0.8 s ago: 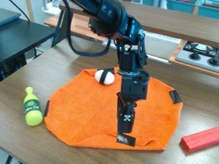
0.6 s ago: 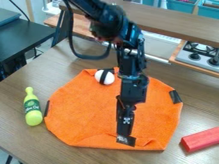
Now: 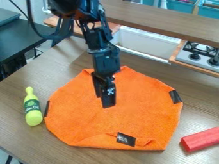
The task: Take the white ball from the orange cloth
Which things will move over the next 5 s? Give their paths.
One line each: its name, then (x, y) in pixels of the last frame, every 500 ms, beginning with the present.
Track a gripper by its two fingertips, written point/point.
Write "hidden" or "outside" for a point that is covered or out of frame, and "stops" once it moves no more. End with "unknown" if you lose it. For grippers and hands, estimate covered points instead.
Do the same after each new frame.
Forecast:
white ball with black stripe: hidden (105, 77) (105, 77) (105, 77) (105, 77) (105, 77) (107, 76) (108, 77) (115, 76) (131, 98) (153, 131)
black robot gripper: (99, 97)/(109, 107) (85, 83)/(97, 93) (80, 75)/(94, 86) (82, 72)/(98, 83) (87, 71)/(103, 82) (92, 73)/(105, 83) (96, 74)/(107, 83) (100, 76)/(108, 84) (104, 76)/(113, 83) (119, 95)/(128, 106) (143, 133)/(153, 139)

